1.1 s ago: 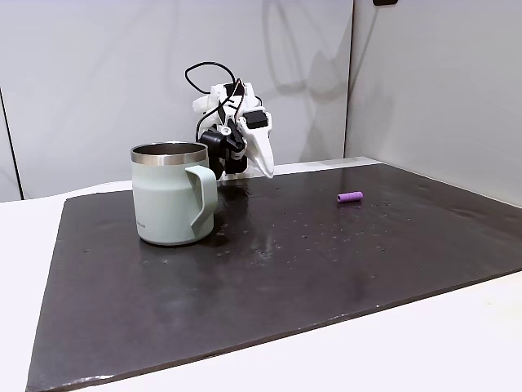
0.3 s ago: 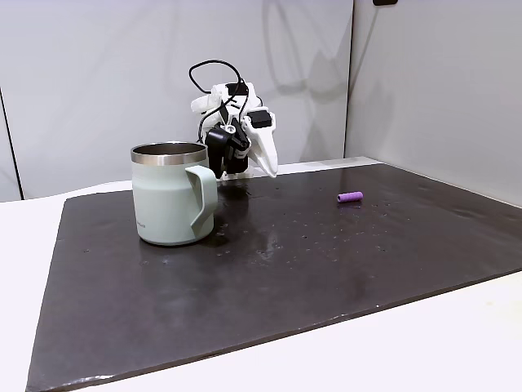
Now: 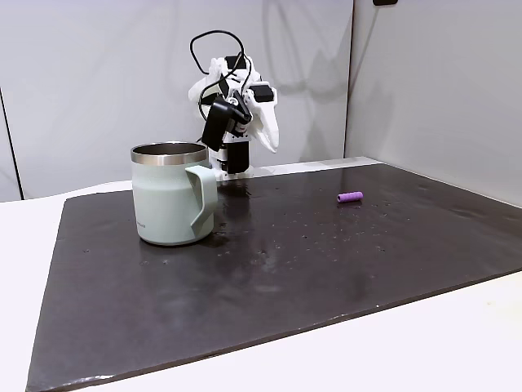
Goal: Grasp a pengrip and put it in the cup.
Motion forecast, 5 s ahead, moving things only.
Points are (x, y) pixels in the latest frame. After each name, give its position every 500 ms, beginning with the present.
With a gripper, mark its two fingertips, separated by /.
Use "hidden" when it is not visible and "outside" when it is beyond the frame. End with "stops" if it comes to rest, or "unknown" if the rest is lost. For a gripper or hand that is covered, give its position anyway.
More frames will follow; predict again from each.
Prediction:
purple pen grip: (350, 197) (350, 197) (350, 197) (350, 197) (350, 197) (351, 196) (349, 191) (352, 123) (290, 115) (228, 107) (183, 101)
white robot gripper: (275, 152)/(272, 150) (299, 111)/(294, 109) (343, 136)/(334, 135) (353, 174)/(341, 166) (358, 199)/(344, 188) (360, 206)/(347, 194) (352, 194)/(347, 190) (356, 125)/(348, 122) (293, 117)/(288, 114) (229, 109)/(227, 107) (183, 100)/(184, 101)

